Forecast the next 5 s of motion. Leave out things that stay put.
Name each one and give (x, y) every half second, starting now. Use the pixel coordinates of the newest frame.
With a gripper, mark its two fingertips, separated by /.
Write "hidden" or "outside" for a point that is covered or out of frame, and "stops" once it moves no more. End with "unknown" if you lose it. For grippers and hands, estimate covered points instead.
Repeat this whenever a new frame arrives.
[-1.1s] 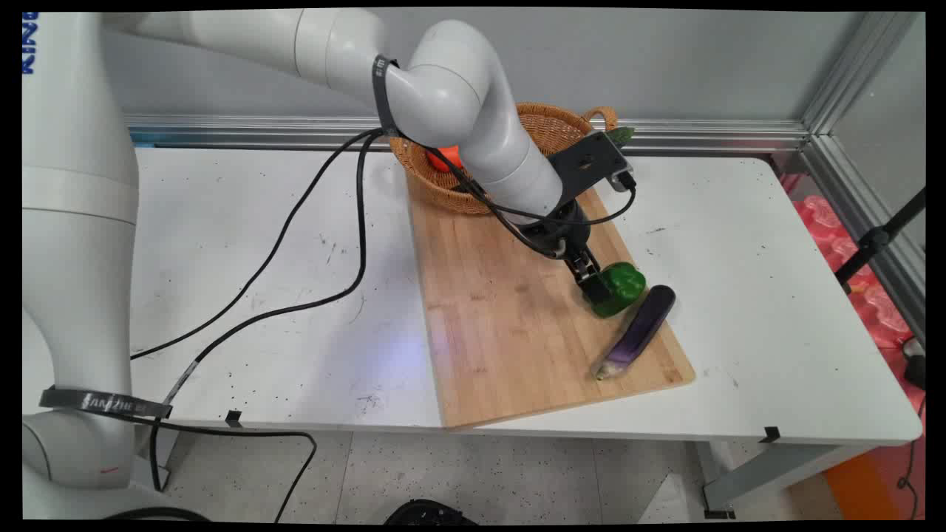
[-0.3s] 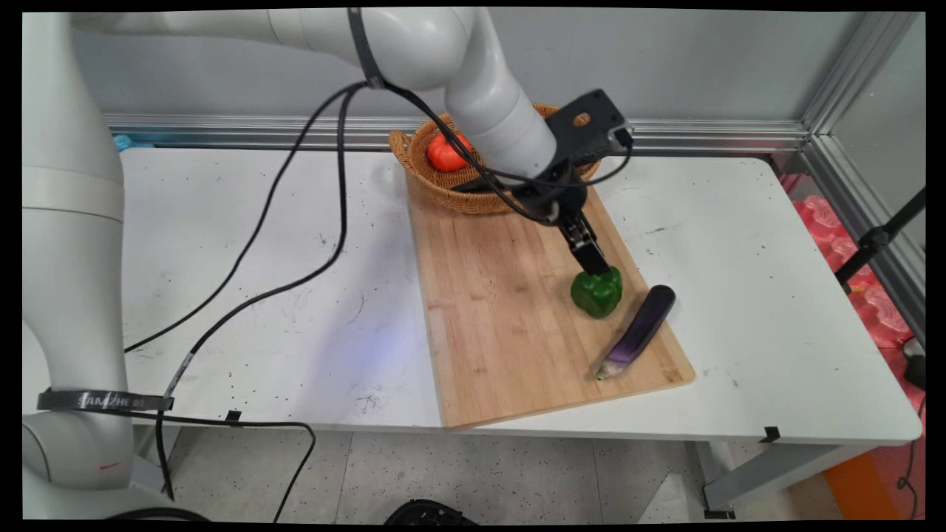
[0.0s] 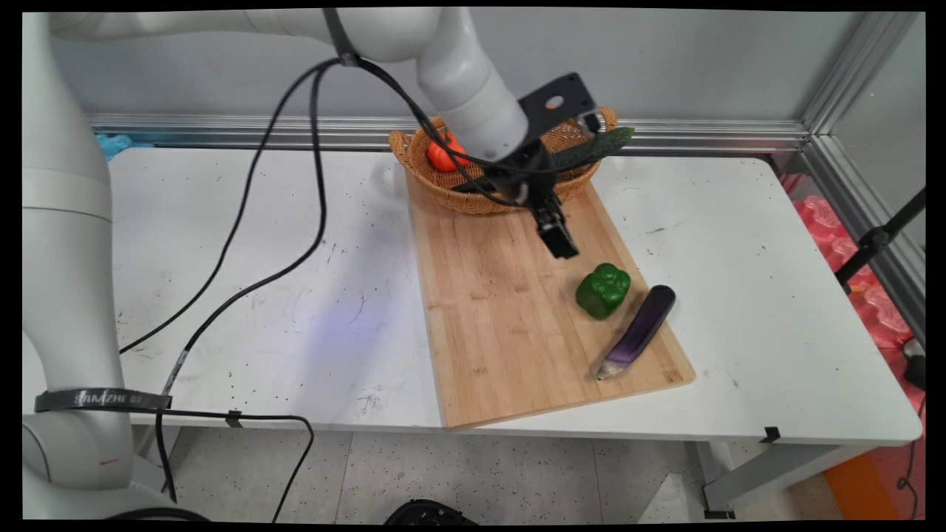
long dark green cucumber: (550, 164) (550, 164) (550, 164) (550, 164) (550, 164) (550, 164) (550, 164) (550, 163) (554, 154) (575, 132) (612, 125)
black robot gripper: (568, 257)/(560, 242) (523, 229)/(517, 216) (503, 184)/(498, 172) (515, 158)/(509, 148) (528, 163)/(521, 152) (540, 169)/(533, 155) (552, 173)/(545, 159) (558, 174)/(551, 160) (564, 161)/(558, 148) (584, 140)/(578, 126) (623, 135)/(616, 120)

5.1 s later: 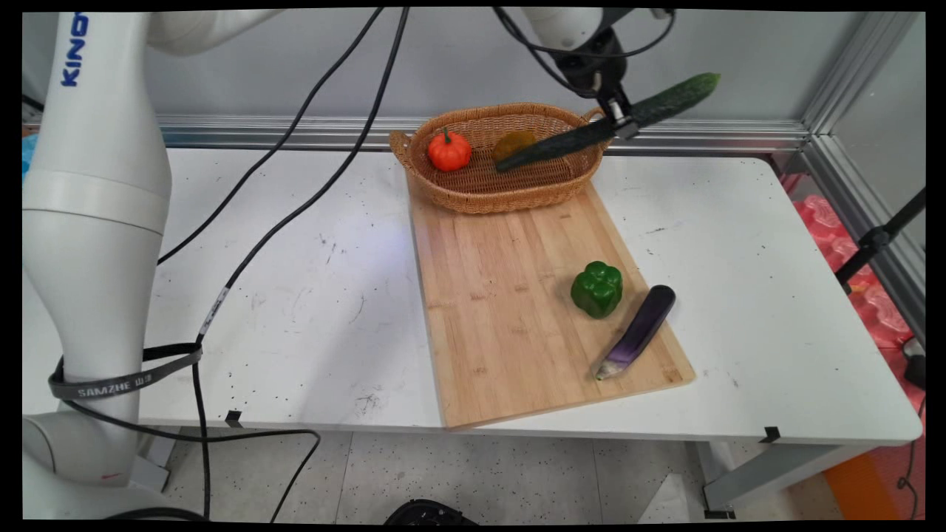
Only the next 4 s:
long dark green cucumber: (616, 124) (619, 157) (603, 187) (581, 213) (566, 230) (554, 243) (549, 253) (548, 261) (547, 267)
black robot gripper: (628, 134)/(621, 120) (639, 168)/(632, 152) (626, 197)/(619, 181) (604, 222)/(598, 206) (588, 238)/(582, 222) (575, 250)/(569, 234) (571, 260)/(565, 243) (573, 268)/(566, 250) (573, 273)/(566, 256)

